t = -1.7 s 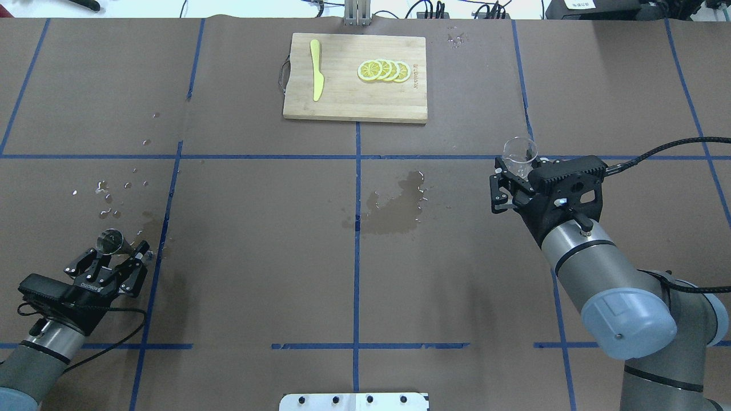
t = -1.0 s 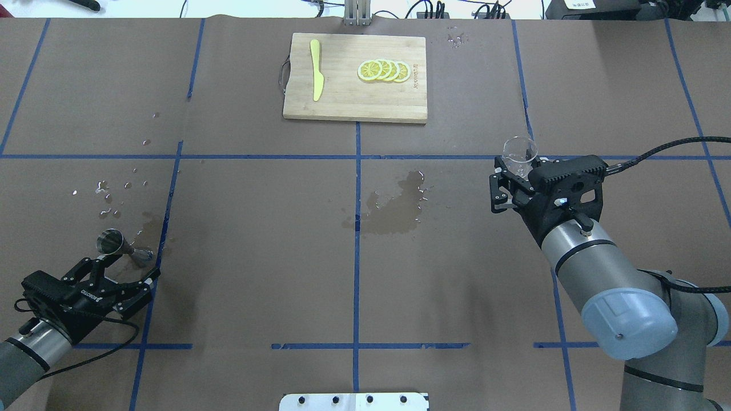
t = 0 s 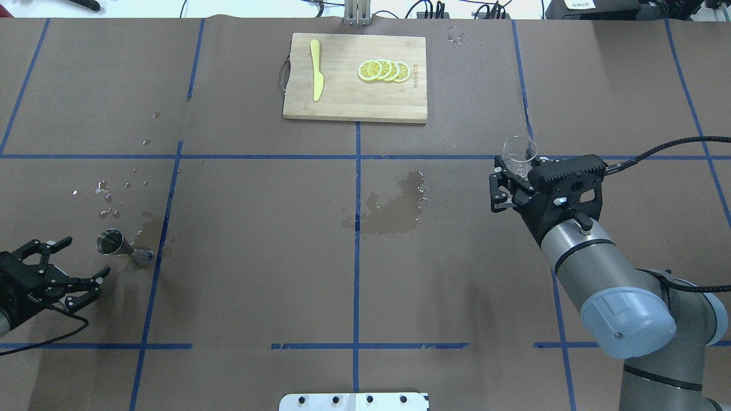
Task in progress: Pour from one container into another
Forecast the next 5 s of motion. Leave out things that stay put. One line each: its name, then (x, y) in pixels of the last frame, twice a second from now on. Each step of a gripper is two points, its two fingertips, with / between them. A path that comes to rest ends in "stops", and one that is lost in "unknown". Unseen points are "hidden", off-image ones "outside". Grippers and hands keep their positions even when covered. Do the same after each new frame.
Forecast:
small clear glass cup: (519, 155) (522, 158) (529, 161) (537, 170) (561, 186) (559, 202) (558, 215) (565, 225) (567, 228) stops
robot's left gripper: (74, 241)/(109, 269) (14, 202)/(52, 233) outside/(29, 187) outside/(11, 148) outside/(2, 128) stops
robot's right gripper: (498, 159)/(526, 153) (501, 161)/(529, 155) (508, 164)/(535, 159) (514, 171)/(539, 169) (540, 184)/(563, 183) (545, 199)/(568, 197) (540, 212)/(563, 210) (549, 219)/(571, 217) (549, 224)/(572, 222) (547, 226)/(572, 224) (542, 229)/(576, 226)

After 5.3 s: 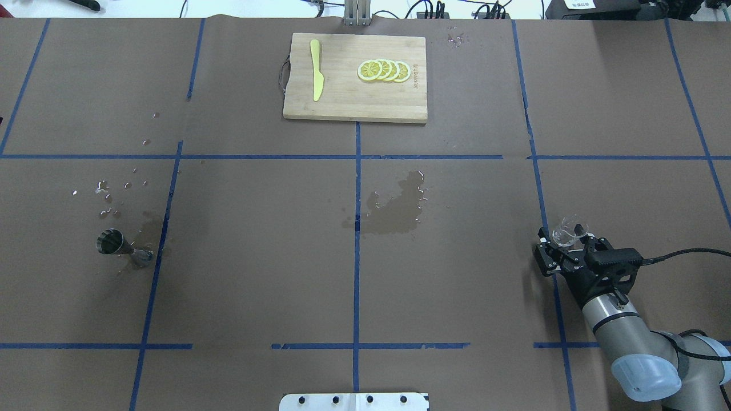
robot's right gripper: (541, 229)/(575, 226) (539, 231)/(575, 228) (541, 234)/(578, 231) (560, 249)/(598, 244) (585, 252)/(621, 247) (648, 204)/(686, 201) (728, 148)/outside outside outside stops

